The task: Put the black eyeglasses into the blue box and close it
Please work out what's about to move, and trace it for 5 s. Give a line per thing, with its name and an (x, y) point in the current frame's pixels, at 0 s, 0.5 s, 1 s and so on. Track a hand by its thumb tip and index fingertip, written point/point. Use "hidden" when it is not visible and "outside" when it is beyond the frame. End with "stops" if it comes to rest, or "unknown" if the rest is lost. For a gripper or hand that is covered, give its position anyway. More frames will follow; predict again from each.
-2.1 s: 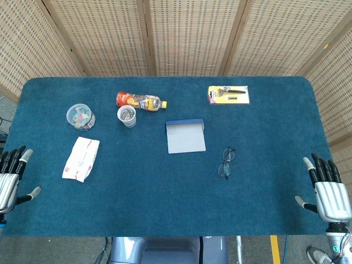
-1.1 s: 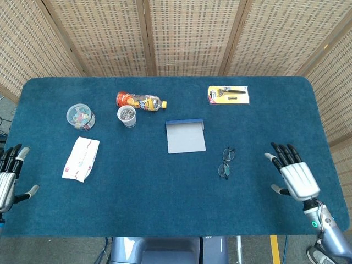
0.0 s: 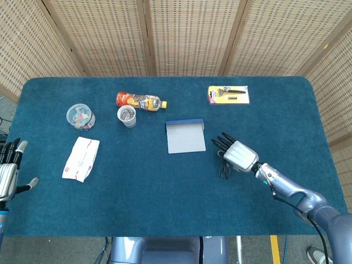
black eyeglasses: (224, 164) (222, 164) (223, 164) (218, 158) (206, 148) (188, 141) (184, 137) (187, 135) stops
left robot hand: (37, 179)/(26, 141) (37, 178)/(26, 141) (37, 178)/(26, 141) (37, 178)/(25, 141) (36, 178)/(25, 141) (32, 177)/(20, 140) stops
right robot hand: (227, 163)/(222, 155) (223, 162)/(218, 156) (223, 162)/(218, 157) (217, 157)/(213, 152) (206, 147)/(202, 143) (187, 139)/(183, 134) (183, 134)/(180, 130) (185, 132)/(182, 125) (184, 128)/(178, 112) (179, 136)/(171, 116) (182, 143)/(177, 135)

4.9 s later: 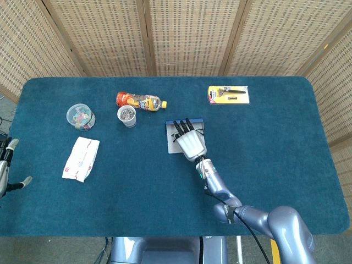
black eyeglasses: (188, 135) (188, 135) (187, 133) (186, 131) (186, 130) (186, 130) (187, 128) (188, 129) (188, 129) (188, 129) (187, 125)
right robot hand: (182, 144)/(177, 135) (184, 142)/(180, 136) (185, 137)/(182, 132) (188, 133)/(184, 127) (187, 135)/(183, 130) (195, 133)/(191, 128) (197, 131)/(194, 127) (184, 143)/(179, 137) (183, 147)/(179, 140) (184, 146)/(180, 140) (186, 142)/(182, 135)

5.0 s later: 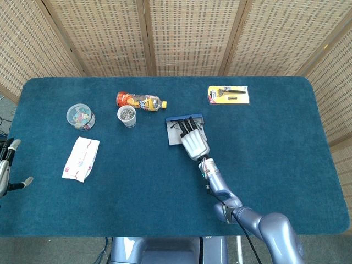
black eyeglasses: (187, 125) (189, 128) (190, 136) (196, 150) hidden hidden hidden hidden hidden hidden hidden
blue folding box: (186, 129) (188, 130) (190, 137) (197, 152) (198, 155) (198, 156) (198, 156) (198, 156) (204, 160) stops
right robot hand: (186, 142)/(182, 135) (188, 140)/(184, 133) (193, 147)/(188, 140) (199, 160)/(194, 153) (196, 158)/(190, 151) (193, 158)/(179, 142) (198, 156)/(185, 140) (202, 157)/(193, 145) (200, 159)/(193, 147) (199, 160)/(189, 150) (206, 158)/(190, 137)

